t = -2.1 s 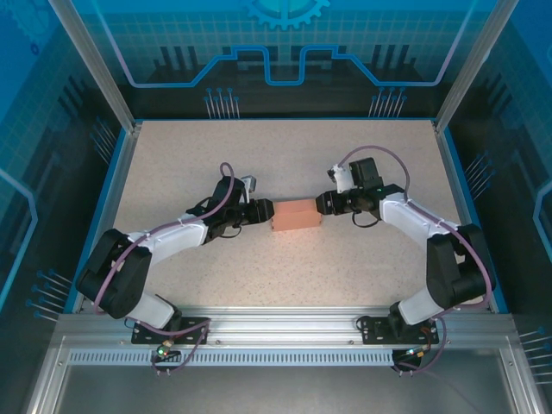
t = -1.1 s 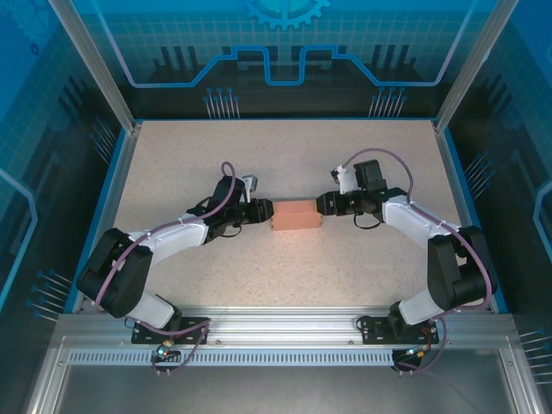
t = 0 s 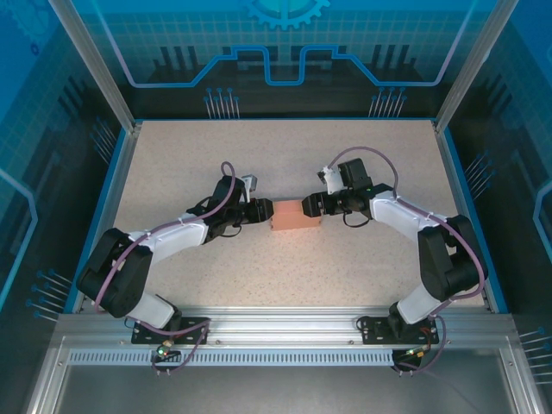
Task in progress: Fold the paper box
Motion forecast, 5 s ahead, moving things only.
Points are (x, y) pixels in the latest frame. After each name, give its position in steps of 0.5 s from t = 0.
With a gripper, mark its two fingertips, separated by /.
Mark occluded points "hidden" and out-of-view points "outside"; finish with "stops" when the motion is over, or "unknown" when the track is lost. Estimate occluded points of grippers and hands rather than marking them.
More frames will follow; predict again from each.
pink paper box: (296, 215) (296, 215) (296, 215) (295, 215) (294, 214) (293, 203) (292, 185) (292, 174) (290, 180) (289, 184) (290, 187)
robot's left gripper: (261, 210)/(272, 208) (258, 211)/(272, 209) (258, 211)/(272, 209) (260, 209)/(274, 206) (267, 212)/(276, 210) (268, 204)/(276, 202) (268, 175)/(276, 173) (267, 173)/(277, 172) (265, 191)/(275, 190) (263, 201)/(275, 199) (260, 199)/(274, 197)
robot's right gripper: (304, 208)/(321, 205) (304, 205)/(322, 201) (309, 204)/(325, 201) (311, 204)/(322, 202) (313, 205)/(321, 203) (313, 200)/(321, 199) (310, 175)/(318, 174) (310, 170)/(317, 169) (307, 187)/(315, 185) (307, 199)/(317, 197) (310, 197)/(324, 194)

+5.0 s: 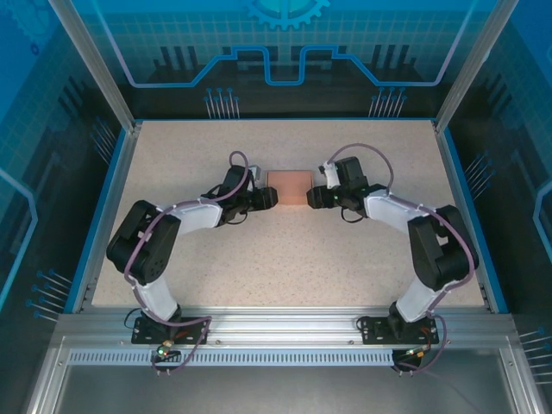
robot's left gripper: (260, 198)/(274, 196) (244, 181)/(263, 181) (209, 176)/(240, 178) (192, 181)/(225, 182) (182, 188)/(214, 189) stops
robot's right gripper: (310, 197)/(325, 194) (322, 184)/(343, 177) (341, 172)/(374, 163) (356, 187)/(390, 180) (363, 196)/(395, 192) (364, 197)/(395, 193) (359, 197)/(389, 192) (355, 195)/(384, 190) stops

